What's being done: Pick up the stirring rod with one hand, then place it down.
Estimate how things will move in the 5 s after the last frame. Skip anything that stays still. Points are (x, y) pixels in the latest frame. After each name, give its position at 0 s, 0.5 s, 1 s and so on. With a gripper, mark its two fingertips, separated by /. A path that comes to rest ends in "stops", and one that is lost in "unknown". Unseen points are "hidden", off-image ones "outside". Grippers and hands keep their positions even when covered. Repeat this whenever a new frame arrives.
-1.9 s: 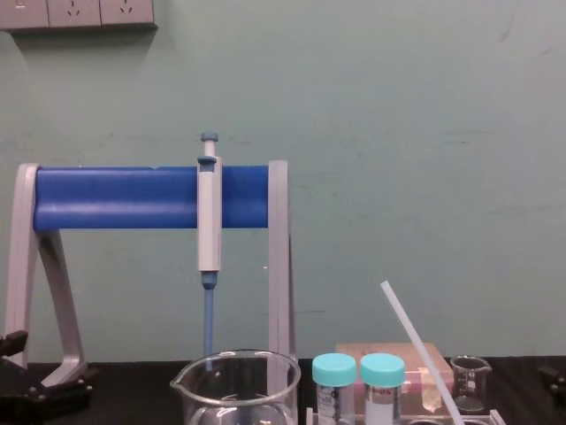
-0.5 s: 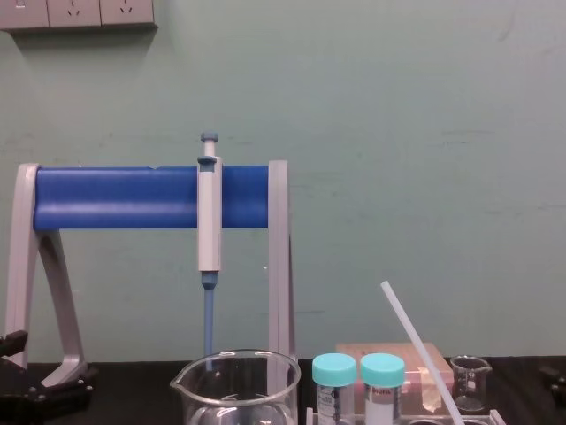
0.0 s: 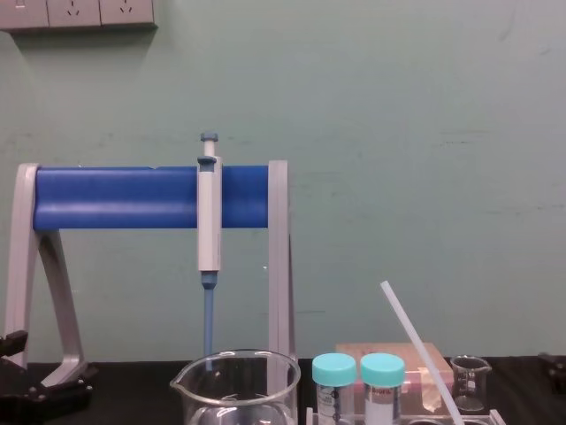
white translucent stirring rod: (440, 387) (440, 387) (440, 387) (440, 387) (440, 387) (440, 387) (440, 387) (442, 387) (447, 382) (451, 362) (455, 343)
right black gripper: (542, 364)/(564, 345) (485, 309)/(548, 293) (418, 294)/(478, 281) (391, 310)/(450, 293) (371, 320)/(431, 302) (367, 327)/(427, 306) (368, 328)/(426, 308) (377, 324)/(416, 310) (392, 316)/(408, 309) (402, 289)/(416, 283) (411, 261)/(424, 258)

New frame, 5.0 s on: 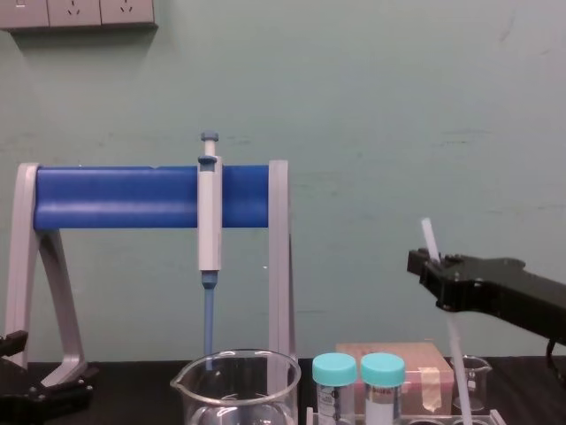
white translucent stirring rod: (455, 343) (470, 260) (484, 210) (494, 212) (498, 215) (498, 214) (496, 216) (494, 216) (491, 233) (488, 249) (482, 273)
right black gripper: (411, 261)/(424, 258) (434, 178)/(448, 174) (451, 128)/(466, 124) (461, 129)/(476, 125) (463, 132)/(478, 127) (463, 131)/(478, 127) (463, 134)/(478, 129) (460, 134)/(475, 129) (456, 150)/(471, 146) (452, 166)/(467, 162) (445, 190)/(460, 186)

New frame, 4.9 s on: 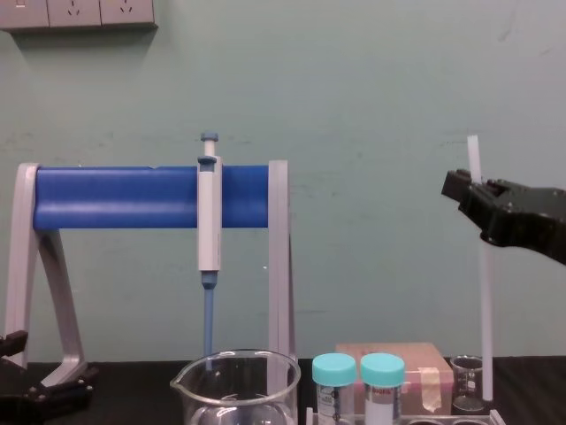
white translucent stirring rod: (485, 268) (471, 293) (461, 324) (461, 343) (461, 362) (462, 369) (450, 368) (442, 383) stops
right black gripper: (447, 185)/(463, 181) (434, 210)/(449, 205) (424, 241)/(438, 236) (423, 261)/(437, 257) (421, 281)/(436, 277) (422, 289)/(436, 284) (408, 289)/(438, 281) (395, 293)/(447, 277) (400, 285)/(461, 270) (487, 304)/(545, 292) (514, 321)/(564, 310)

